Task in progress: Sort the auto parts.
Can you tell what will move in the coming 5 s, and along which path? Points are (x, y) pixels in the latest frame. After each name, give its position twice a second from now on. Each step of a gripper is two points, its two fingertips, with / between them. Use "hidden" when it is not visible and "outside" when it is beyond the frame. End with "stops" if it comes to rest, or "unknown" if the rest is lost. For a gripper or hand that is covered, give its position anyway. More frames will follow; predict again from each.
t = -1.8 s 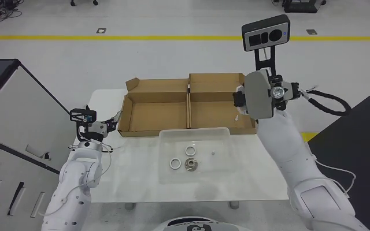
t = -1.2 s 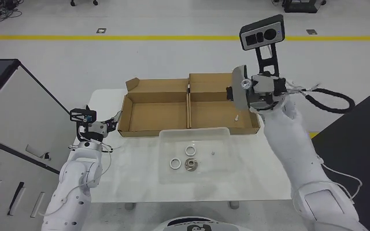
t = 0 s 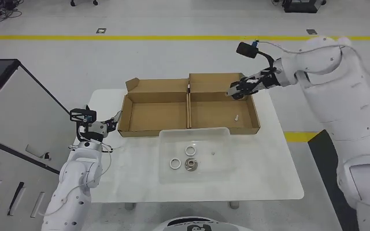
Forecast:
small silver bolt: (228, 94) (235, 98) (234, 102) (233, 107) (232, 113) (232, 114) (232, 114) hidden hidden hidden hidden
robot's right gripper: (229, 95)/(229, 95) (237, 99)/(237, 99) (234, 99)/(234, 99) (230, 114)/(230, 114) (229, 119)/(230, 119) (223, 122)/(234, 119) (214, 112)/(234, 108) (210, 110)/(232, 99) (209, 143)/(223, 119) (210, 148)/(223, 119) (213, 161)/(219, 128)

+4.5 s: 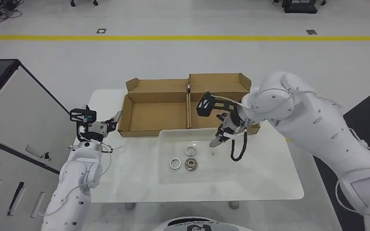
robot's right gripper: (211, 149)/(223, 119) (213, 161)/(219, 127) (213, 162)/(219, 131) (212, 164)/(216, 140) (212, 161)/(216, 143) (212, 158)/(216, 145) (211, 157)/(215, 146) (212, 155)/(214, 147) (213, 154)/(214, 150) (214, 153)/(215, 153) (211, 148)/(211, 148)

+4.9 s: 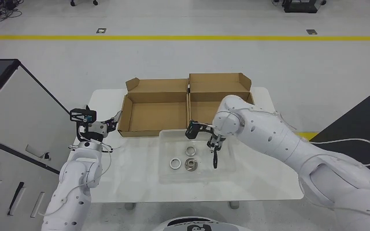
small silver bolt: (212, 151) (210, 150) (212, 138) (211, 118) (227, 105) (236, 84) (233, 57) (242, 62) (254, 84) (251, 85) (246, 84)
robot's right gripper: (213, 150)/(213, 149) (211, 147)/(212, 146) (211, 138)/(211, 138) (209, 119)/(209, 119) (232, 102)/(231, 102) (234, 102)/(233, 103) (231, 55)/(230, 55) (229, 63)/(228, 63) (258, 92)/(257, 93) (237, 90)/(236, 90) (260, 88)/(259, 88)

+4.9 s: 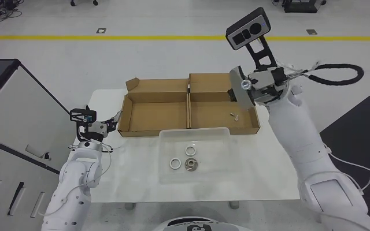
small silver bolt: (246, 84) (243, 83) (239, 83) (275, 81) (275, 81) (243, 74) (233, 78) (235, 91) (234, 101) (232, 110) (232, 116)
robot's right gripper: (240, 89)/(239, 90) (268, 85)/(267, 86) (234, 88)/(233, 88) (267, 86)/(266, 86) (267, 86)/(265, 86) (237, 72)/(236, 73) (231, 79)/(231, 79) (239, 94)/(239, 94) (234, 98)/(234, 98) (230, 110)/(230, 110) (229, 119)/(229, 119)

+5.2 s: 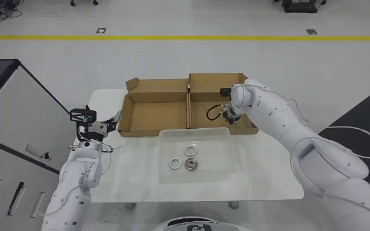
robot's left gripper: (84, 107)/(122, 112) (84, 107)/(122, 112) (84, 107)/(122, 112) (84, 107)/(122, 112) (84, 107)/(122, 112) (84, 107)/(122, 112) (84, 107)/(122, 112) (84, 107)/(122, 112) (108, 95)/(145, 115) (147, 105)/(171, 137) (179, 115)/(191, 153)
robot's right gripper: (229, 121)/(229, 121) (225, 122)/(232, 121) (218, 110)/(236, 110) (206, 85)/(231, 89) (224, 84)/(232, 95) (271, 90)/(254, 109) (283, 95)/(260, 114) stops

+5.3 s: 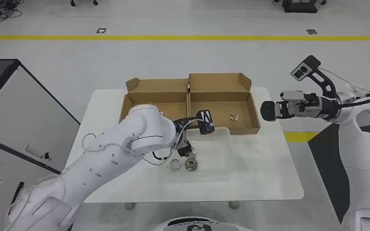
robot's left gripper: (185, 122)/(193, 159) (190, 132)/(193, 169) (192, 136)/(194, 170) (193, 139)/(194, 172) (190, 140)/(193, 172) (190, 140)/(193, 172) (190, 144)/(194, 176) (189, 149)/(191, 170) (191, 153)/(192, 170) (191, 155)/(192, 170) (191, 157)/(191, 171)

